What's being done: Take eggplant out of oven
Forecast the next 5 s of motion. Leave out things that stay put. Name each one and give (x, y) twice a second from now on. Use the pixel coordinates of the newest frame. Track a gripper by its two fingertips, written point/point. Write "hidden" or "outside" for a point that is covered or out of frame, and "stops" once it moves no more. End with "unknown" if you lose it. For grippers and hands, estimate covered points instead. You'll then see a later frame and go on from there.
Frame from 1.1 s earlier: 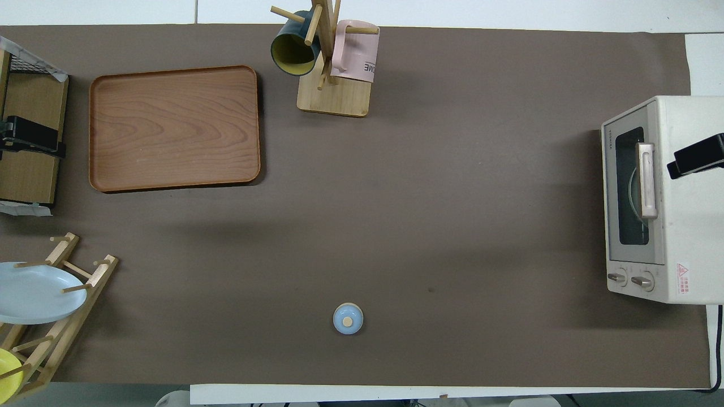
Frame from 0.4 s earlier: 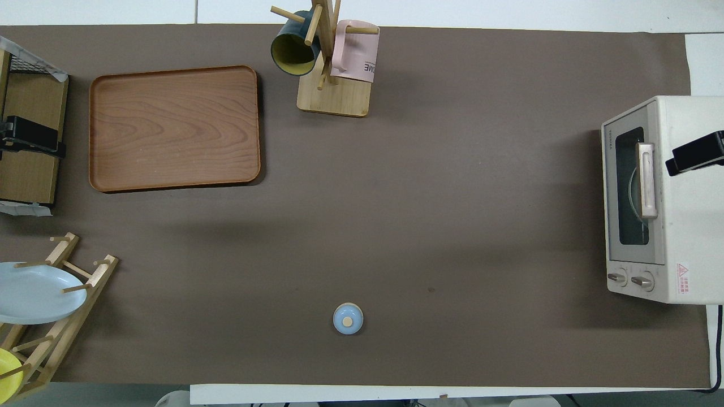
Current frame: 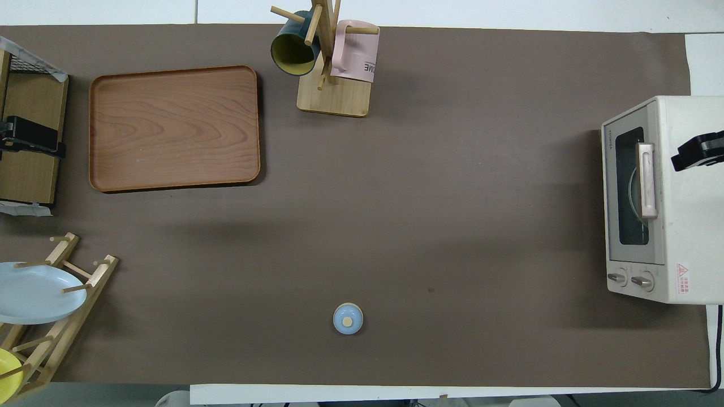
oven door with glass window: (632, 184) (632, 184) (632, 184) (608, 184) (578, 190) (570, 192) stops
pale green plate: (663, 194) (663, 194) (663, 194) hidden (635, 196) (623, 197) (623, 197) hidden hidden hidden (364, 224)
robot's right gripper: (708, 159)/(677, 165) (662, 165)/(661, 165) (645, 182)/(644, 182) (598, 183)/(598, 183) (534, 176)/(533, 176) (505, 169)/(494, 169) (583, 182)/(555, 181) (594, 190)/(570, 191) (591, 194)/(586, 195) (472, 189)/(471, 190) (308, 224)/(306, 224)

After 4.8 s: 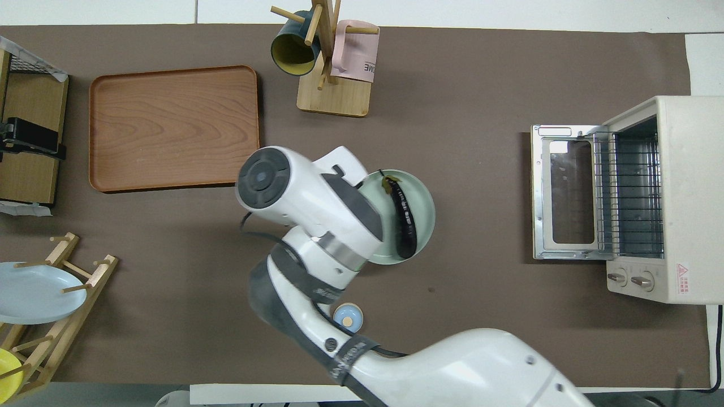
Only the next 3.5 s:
oven door with glass window: (570, 192) (570, 192) (570, 192) (570, 192) (587, 188) (617, 184) (632, 184) (632, 184)
pale green plate: (388, 217) (345, 230) stops
dark purple eggplant: (402, 217) (352, 230) (352, 230) (352, 230) (325, 213) (235, 161) (170, 125) (171, 127)
robot's left gripper: (57, 153)/outside (62, 158)/(2, 165) (281, 182)/(237, 191) (353, 209)/(315, 214) (349, 219)/(334, 220) (199, 134)/(186, 135) (171, 106)/(132, 105) (47, 146)/outside
robot's right gripper: (346, 216)/(345, 216) (321, 198)/(306, 195) (460, 163)/(460, 163) (525, 197)/(525, 197) (541, 194)/(541, 194) (648, 185)/(647, 186) outside/(686, 175) outside/(697, 180)

